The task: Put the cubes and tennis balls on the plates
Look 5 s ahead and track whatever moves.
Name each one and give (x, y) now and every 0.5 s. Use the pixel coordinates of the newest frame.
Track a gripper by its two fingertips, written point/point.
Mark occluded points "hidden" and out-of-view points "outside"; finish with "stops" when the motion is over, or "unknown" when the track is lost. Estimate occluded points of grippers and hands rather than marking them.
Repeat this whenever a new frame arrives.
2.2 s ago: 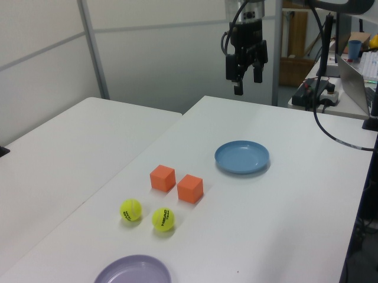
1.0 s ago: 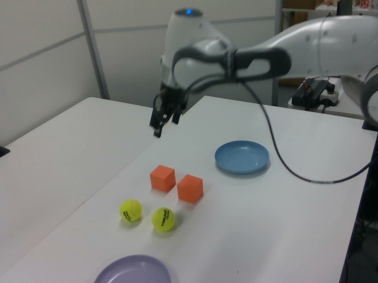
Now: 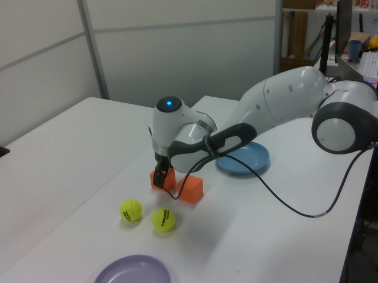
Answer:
orange cube: (163, 178) (159, 174) (195, 147) (233, 141) (245, 149) (250, 157) stops
gripper: (172, 168)/(162, 186) (168, 170)/(162, 183) (206, 139)/(198, 151) (249, 138)/(240, 149) (252, 133)/(239, 149) (229, 132)/(215, 148) (184, 150)/(171, 169) (188, 166)/(178, 186) (195, 178)/(187, 199) (196, 184)/(190, 199) (194, 183)/(190, 193)

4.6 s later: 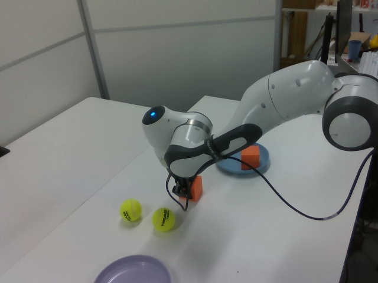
orange cube: (190, 188) (191, 182) (191, 179) (191, 179) (191, 179) (191, 180) (192, 178) (198, 161) (225, 146) (229, 150) (231, 153)
gripper: (195, 185)/(191, 197) (193, 177)/(186, 190) (200, 154)/(188, 174) (205, 153)/(193, 173) (202, 157)/(190, 177) (200, 165)/(188, 185) (199, 174)/(189, 192) (203, 155)/(194, 168) (235, 141)/(223, 154) (231, 137)/(216, 153) (185, 146)/(169, 164)

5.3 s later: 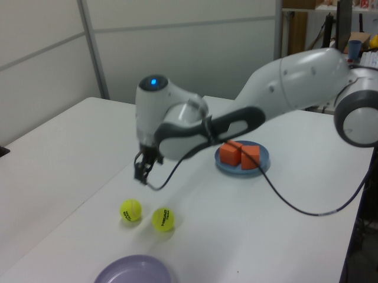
yellow tennis ball: (131, 210) (131, 210) (130, 211) (123, 213) (118, 228) (132, 254) (141, 265) (145, 267) stops
yellow tennis ball: (163, 219) (163, 219) (163, 219) (163, 219) (163, 219) (163, 219) (163, 219) (165, 217) (166, 217) (165, 216) (153, 214)
gripper: (160, 164)/(145, 183) (136, 187)/(123, 208) (133, 199)/(125, 216) (124, 200)/(116, 215) (122, 216)/(113, 234) (132, 241)/(123, 263) (133, 230)/(119, 260) (170, 195)/(156, 219) (178, 202)/(166, 226) (178, 208)/(171, 224) (173, 207)/(166, 222)

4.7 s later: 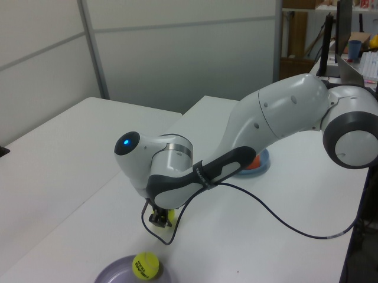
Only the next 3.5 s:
yellow tennis ball: (164, 215) (145, 212) (114, 245) (112, 262) (111, 274) (120, 281) (133, 282) (137, 282)
gripper: (176, 208)/(170, 224) (160, 208)/(153, 224) (126, 238)/(120, 258) (126, 264)/outside (125, 251)/(113, 281) (128, 209)/(110, 237) (177, 138)/(160, 159) (214, 124)/(200, 145)

